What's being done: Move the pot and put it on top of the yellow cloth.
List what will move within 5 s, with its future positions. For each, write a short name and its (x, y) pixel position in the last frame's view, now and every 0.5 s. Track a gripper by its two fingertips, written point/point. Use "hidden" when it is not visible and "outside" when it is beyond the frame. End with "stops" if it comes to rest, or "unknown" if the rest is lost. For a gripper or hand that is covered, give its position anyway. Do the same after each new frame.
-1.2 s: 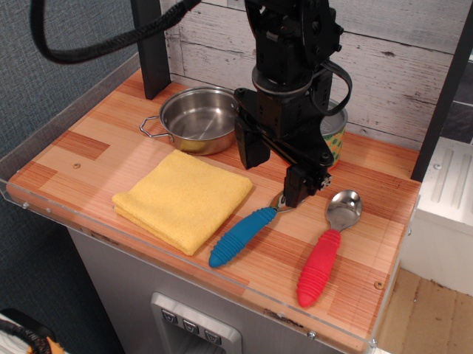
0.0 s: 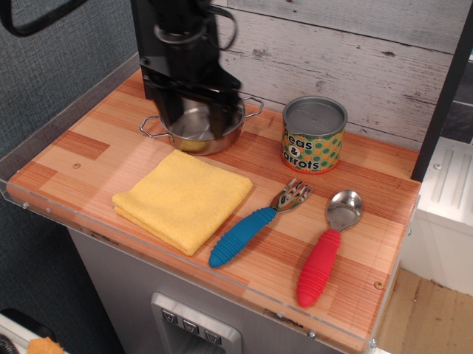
silver two-handled pot: (202, 121) (202, 121) (202, 121) (201, 120) (194, 113) (187, 105) (180, 109) (183, 147) (184, 174) (182, 181) (181, 185)
black robot gripper: (171, 122)/(219, 137) (151, 98)/(195, 110) (145, 100)/(186, 110) (145, 109)/(178, 117) (143, 106)/(167, 111) (140, 99)/(154, 103) (134, 103)/(143, 106) (139, 139)/(148, 142) (141, 163)/(150, 168) (137, 173)/(149, 178) (125, 175)/(154, 183)

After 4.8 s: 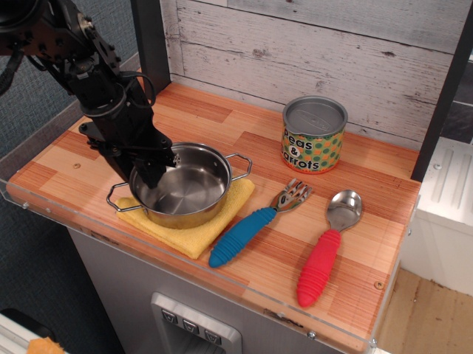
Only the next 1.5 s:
black robot gripper: (132, 181)/(152, 187) (114, 167)/(156, 177) (110, 123)/(160, 136) (142, 92)/(191, 108)

